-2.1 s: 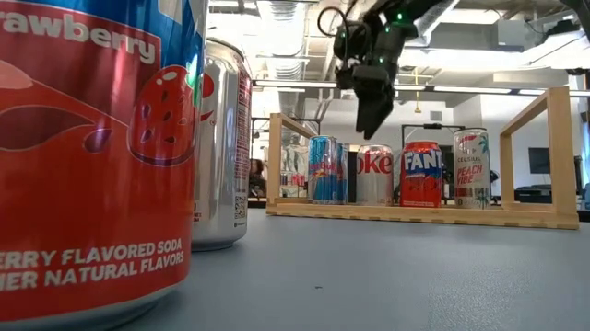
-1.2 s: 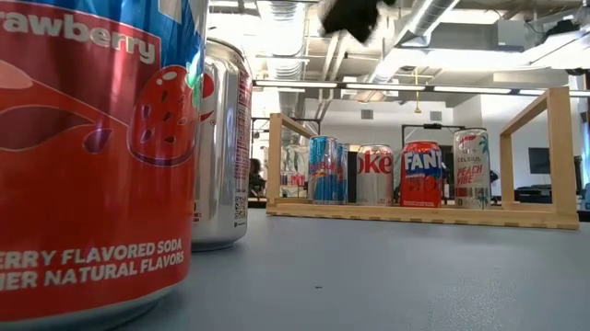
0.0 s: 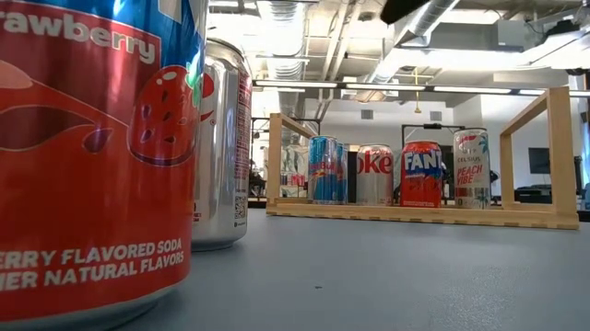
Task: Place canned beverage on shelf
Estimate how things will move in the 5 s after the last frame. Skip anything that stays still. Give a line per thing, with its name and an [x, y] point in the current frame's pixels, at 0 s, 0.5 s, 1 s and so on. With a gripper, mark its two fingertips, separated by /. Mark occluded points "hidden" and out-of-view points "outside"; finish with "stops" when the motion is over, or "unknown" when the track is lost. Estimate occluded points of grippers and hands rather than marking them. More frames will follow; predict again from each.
robot's left gripper: [201, 6]/outside [216, 41]/[189, 8] [235, 68]/[208, 45] [228, 86]/[197, 67] [234, 103]/[202, 81] [236, 115]/[205, 96] [239, 126]/[214, 108] stops
robot's right gripper: outside/[386, 18] outside/[390, 15] outside/[394, 12] outside/[396, 10] outside/[395, 8] outside/[388, 0] outside outside [262, 5]/[258, 34] [230, 40]/[232, 71] [213, 60]/[223, 86]

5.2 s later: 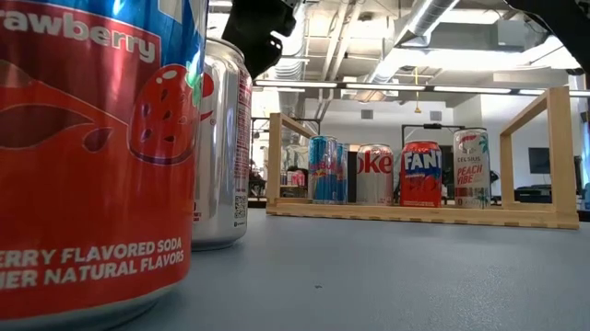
white Celsius Peach Vibe can: hidden hidden hidden hidden hidden hidden hidden [279, 125] [399, 97] [459, 132] [471, 146]
robot's left gripper: [242, 123]/[218, 110] [242, 123]/[218, 110] [242, 123]/[218, 109] [242, 123]/[218, 109] [241, 123]/[218, 110] [241, 124]/[217, 111] [235, 130]/[209, 115] [220, 123]/[196, 107] [217, 111]/[193, 94] [219, 110]/[199, 93] [219, 111]/[201, 96]
robot's right gripper: [221, 64]/[229, 89] [211, 68]/[224, 94] [213, 73]/[224, 95] [207, 69]/[219, 92] [211, 76]/[222, 97] [218, 82]/[225, 98] [223, 86]/[226, 96] [275, 65]/[274, 77] [389, 45]/[388, 55] [455, 88]/[458, 93] [481, 113]/[484, 116]

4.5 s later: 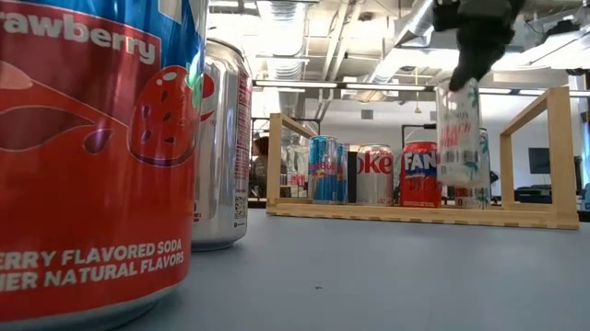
white Celsius Peach Vibe can: [459, 132] [471, 146] [479, 156] [477, 162] [476, 165] stops
robot's left gripper: [219, 110]/[199, 93] [219, 111]/[201, 96] [220, 111]/[203, 98] [220, 112]/[205, 99] [221, 112]/[207, 100] [221, 112]/[207, 100] [221, 112]/[208, 101] [221, 112]/[209, 101] [221, 113]/[210, 102] [221, 113]/[211, 102] [218, 117]/[208, 107]
robot's right gripper: [455, 88]/[458, 93] [481, 113]/[484, 116] [477, 116]/[475, 119] [475, 129]/[473, 133] [478, 130]/[476, 133] [478, 131]/[476, 134] [480, 131]/[479, 135] [484, 123]/[485, 129] [468, 90]/[469, 97] [473, 112]/[471, 113] [474, 129]/[474, 129]

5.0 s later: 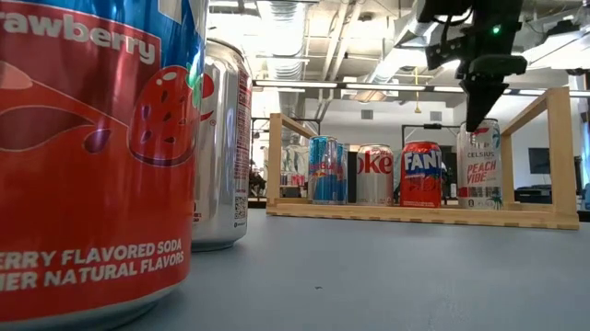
robot's left gripper: [218, 117]/[208, 107] [218, 117]/[208, 108] [218, 117]/[208, 108] [218, 117]/[208, 107] [220, 113]/[210, 102] [169, 49]/outside outside outside outside outside outside
robot's right gripper: [474, 129]/[474, 129] [474, 131]/[474, 131] [464, 128]/[464, 128] [487, 145]/[487, 145] [483, 141]/[483, 141] [454, 44]/[453, 47] outside/[460, 8] [493, 33]/[465, 63] [496, 86]/[466, 107] [486, 76]/[456, 104] [480, 70]/[451, 100]

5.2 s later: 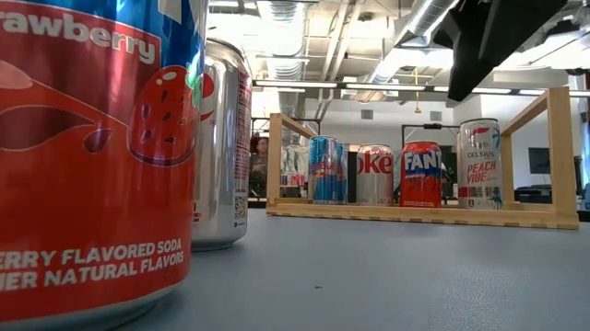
white Celsius Peach Vibe can: hidden hidden hidden hidden hidden hidden hidden hidden [205, 41] [233, 40] [271, 63]
robot's left gripper: outside outside outside outside [15, 83]/outside [54, 80]/outside [50, 64]/outside outside outside outside [289, 38]/[254, 18]
robot's right gripper: [484, 69]/[454, 99] [480, 64]/[450, 96] [477, 61]/[449, 95] [476, 62]/[448, 95] [466, 65]/[442, 95] [461, 66]/[439, 95] [461, 66]/[439, 95] [419, 23]/[397, 57] outside/[430, 29] outside/[421, 24] outside

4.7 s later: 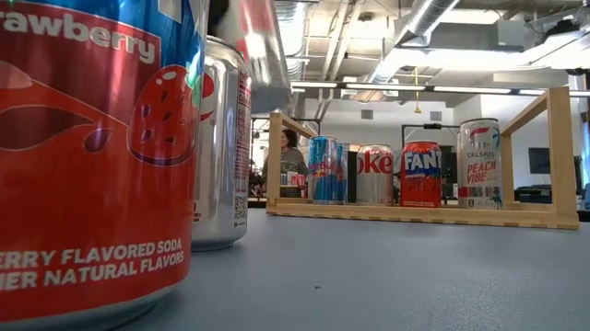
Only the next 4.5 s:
white Celsius Peach Vibe can: [480, 165] [480, 165] [480, 165] [480, 165] [480, 165] [480, 165] [480, 165] [480, 165] [480, 165] [469, 162]
white Celsius Peach Vibe can: [252, 39] [283, 80] [312, 119] [327, 148] [336, 153] [336, 153] [336, 153] [346, 152] stops
wooden shelf rack: [426, 175] [426, 175] [426, 175] [426, 175] [426, 175] [426, 175] [426, 175] [426, 175] [426, 175] [400, 172]
robot's left gripper: [269, 9]/outside [302, 52]/[268, 33] [335, 102]/[310, 86] [346, 124]/[315, 110] [335, 139]/[308, 126] [317, 160]/[303, 158] [305, 165]/[304, 164] [324, 143]/[324, 143] [331, 139]/[331, 139] [302, 126]/[302, 126]
robot's right gripper: outside outside outside outside outside outside outside outside/[445, 8] outside/[445, 17] outside/[446, 18]

